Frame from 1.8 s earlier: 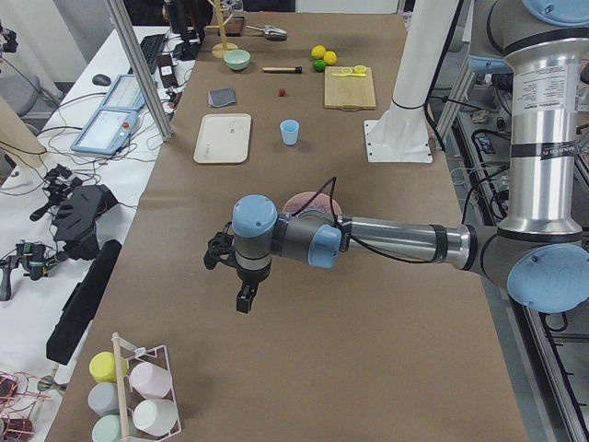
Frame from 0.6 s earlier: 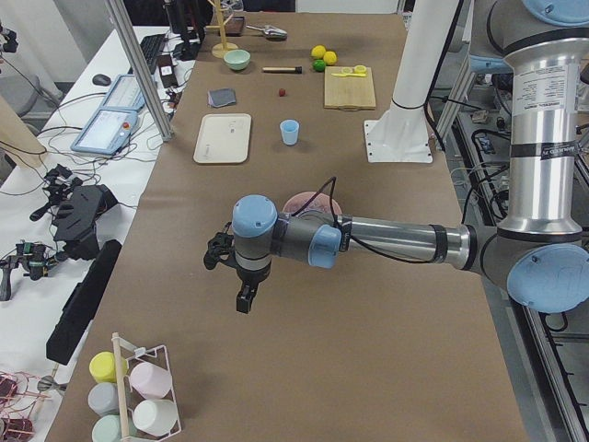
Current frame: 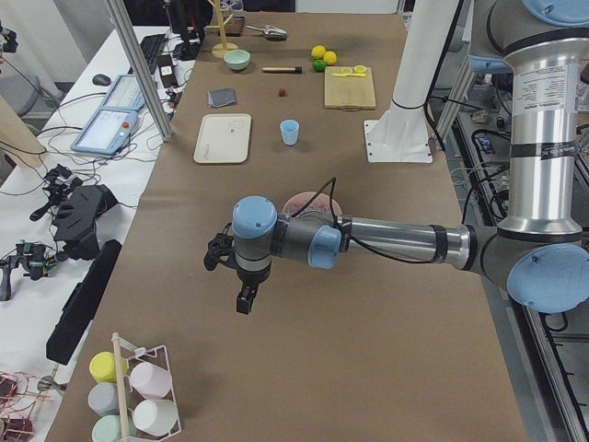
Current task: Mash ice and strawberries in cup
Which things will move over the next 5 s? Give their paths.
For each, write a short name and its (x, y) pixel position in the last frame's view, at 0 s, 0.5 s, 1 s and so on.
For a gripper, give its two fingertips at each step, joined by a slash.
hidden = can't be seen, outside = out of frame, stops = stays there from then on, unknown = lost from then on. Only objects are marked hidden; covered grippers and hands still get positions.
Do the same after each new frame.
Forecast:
robot's left gripper: (247, 309)/(259, 279) (247, 309)/(259, 279) (235, 292)/(252, 265) (244, 264)/(259, 239) (266, 231)/(276, 208) (299, 219)/(307, 198) (309, 213)/(315, 196) (303, 214)/(310, 198) (301, 220)/(309, 205) (299, 223)/(308, 209) (298, 224)/(307, 211)

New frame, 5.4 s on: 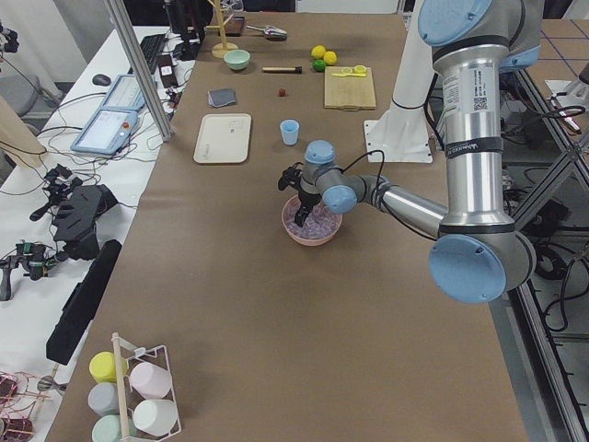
clear ice cube: (304, 225) (304, 225) (304, 225) (304, 225) (299, 208) (295, 190) (290, 152) (287, 124) (289, 125) (291, 127) hidden
robot's left gripper: (300, 226)/(308, 212) (301, 226)/(309, 213) (303, 228)/(311, 215) (304, 227)/(312, 216) (307, 221)/(310, 216) (297, 197)/(301, 192) (284, 143)/(286, 138) (288, 118)/(290, 112) (291, 121)/(292, 116) stops

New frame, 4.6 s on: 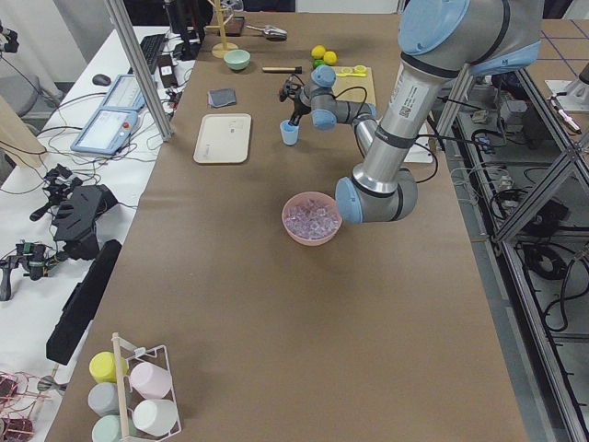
robot's left gripper: (290, 125)/(292, 120) (288, 125)/(290, 120) (285, 126)/(289, 115) (282, 127)/(288, 112) (280, 147)/(288, 133) (291, 188)/(299, 171) (297, 209)/(307, 192) (307, 213)/(317, 199) (311, 224)/(321, 212) (314, 231)/(325, 219) (315, 231)/(325, 220)

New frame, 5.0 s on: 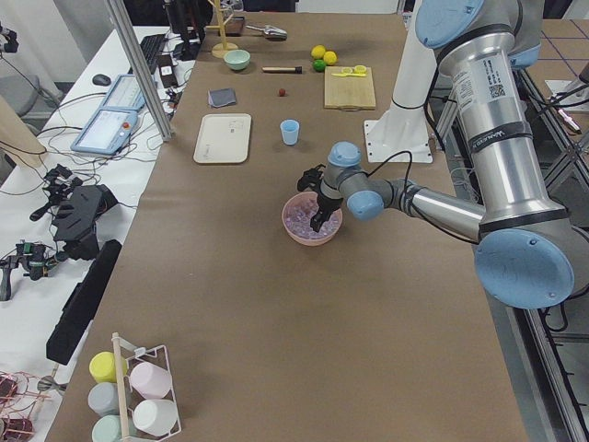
clear ice cube: (320, 235) (320, 235) (320, 235) (320, 235) (320, 235) (319, 230) (313, 215) (307, 200) (290, 162) (286, 143) (287, 135)
robot's left gripper: (315, 231)/(325, 220) (318, 234)/(327, 223) (320, 235)/(330, 224) (322, 235)/(330, 226) (322, 237)/(329, 229) (322, 236)/(328, 230) (321, 229)/(325, 225) (311, 207)/(315, 202) (290, 156)/(293, 152) (282, 126)/(285, 122) (292, 120)/(294, 116)

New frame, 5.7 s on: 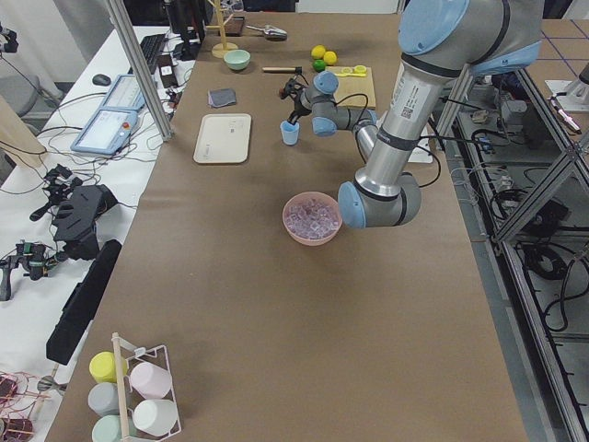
robot's left gripper: (289, 122)/(291, 118) (287, 123)/(290, 118) (283, 124)/(291, 111) (285, 125)/(294, 111) (291, 157)/(299, 141) (300, 190)/(305, 173) (305, 203)/(313, 186) (311, 223)/(319, 205) (319, 225)/(327, 207) (324, 227)/(331, 211) (329, 227)/(334, 215)

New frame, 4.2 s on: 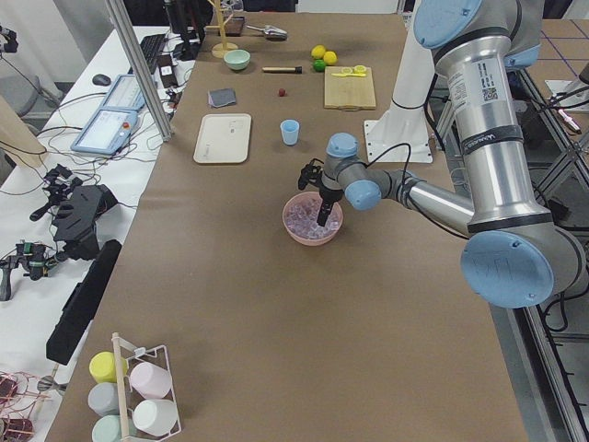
clear ice cube: (330, 229) (330, 229) (330, 229) (330, 229) (330, 229) (330, 229) (330, 229) (330, 229) (320, 218) (309, 197) (296, 160)
robot's left gripper: (321, 225)/(329, 207) (326, 227)/(332, 213) (329, 228)/(335, 216) (330, 231)/(335, 219) (330, 232)/(336, 220) (331, 233)/(336, 221) (332, 233)/(337, 222) (333, 230)/(335, 225) (328, 221)/(330, 216) (302, 196)/(304, 191) (276, 144)/(278, 139)

